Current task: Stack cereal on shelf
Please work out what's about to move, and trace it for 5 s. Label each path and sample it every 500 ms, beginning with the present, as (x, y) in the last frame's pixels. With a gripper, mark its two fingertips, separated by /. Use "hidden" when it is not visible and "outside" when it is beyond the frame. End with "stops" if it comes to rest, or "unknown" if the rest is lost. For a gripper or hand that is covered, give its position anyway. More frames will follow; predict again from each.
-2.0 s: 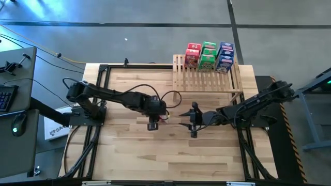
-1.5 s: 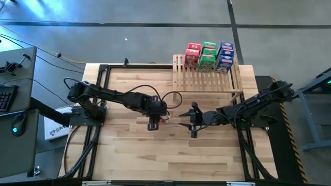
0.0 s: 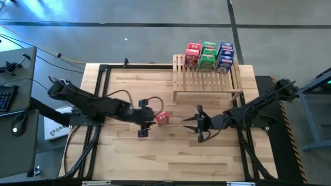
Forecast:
red cereal box: (162, 118) (162, 118) (162, 118) (162, 118) (162, 117) (165, 109) (175, 85) (184, 73) (186, 70) stops
robot's left gripper: (156, 117)/(156, 122) (156, 117)/(156, 117) (156, 116)/(157, 123) (158, 113)/(160, 123) (158, 113)/(160, 120) (161, 105)/(162, 110) (170, 80)/(170, 85) (180, 68)/(180, 73) (182, 66)/(183, 72) (185, 63)/(185, 70) (184, 57)/(184, 65)

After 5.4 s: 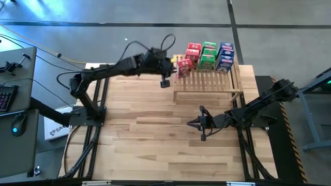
robot's left gripper: (176, 68)/(177, 71) (174, 68)/(174, 68) (174, 67)/(174, 67) (174, 68)/(174, 68) (176, 73)/(176, 73) (178, 72)/(178, 72) (179, 69)/(179, 69) (180, 74)/(180, 74) (180, 71)/(180, 71) (180, 68)/(180, 68) (182, 75)/(182, 75)
robot's right gripper: (187, 124)/(187, 124) (186, 122)/(186, 121) (185, 118)/(185, 117) (184, 117)/(184, 116) (184, 117)/(184, 117) (184, 116)/(184, 115) stops

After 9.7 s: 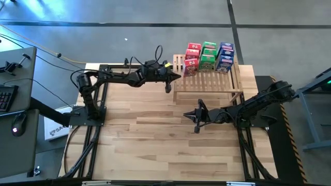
robot's left gripper: (181, 76)/(181, 76) (182, 75)/(182, 75) (185, 72)/(185, 72) (186, 73)/(186, 73) (189, 70)/(189, 70) (189, 69)/(189, 69) (178, 74)/(178, 74) (156, 84)/(156, 84) (146, 93)/(146, 93) (140, 93)/(140, 93) (139, 93)/(139, 93)
robot's right gripper: (183, 115)/(183, 115) (183, 115)/(183, 114) (183, 115)/(183, 114) (183, 115)/(183, 115) (183, 115)/(183, 115) (183, 115)/(183, 115) (183, 117)/(183, 116) (192, 112)/(192, 111) (201, 106)/(201, 105) (205, 105)/(205, 104) (207, 103)/(208, 103)

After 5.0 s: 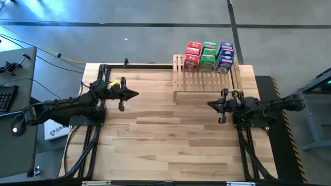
robot's left gripper: (139, 93)/(139, 93) (134, 93)/(134, 93) (127, 87)/(127, 87) (129, 93)/(129, 93) stops
robot's right gripper: (207, 103)/(208, 103) (209, 101)/(210, 101) (209, 99)/(210, 99) (210, 98)/(210, 98) (212, 92)/(212, 92) stops

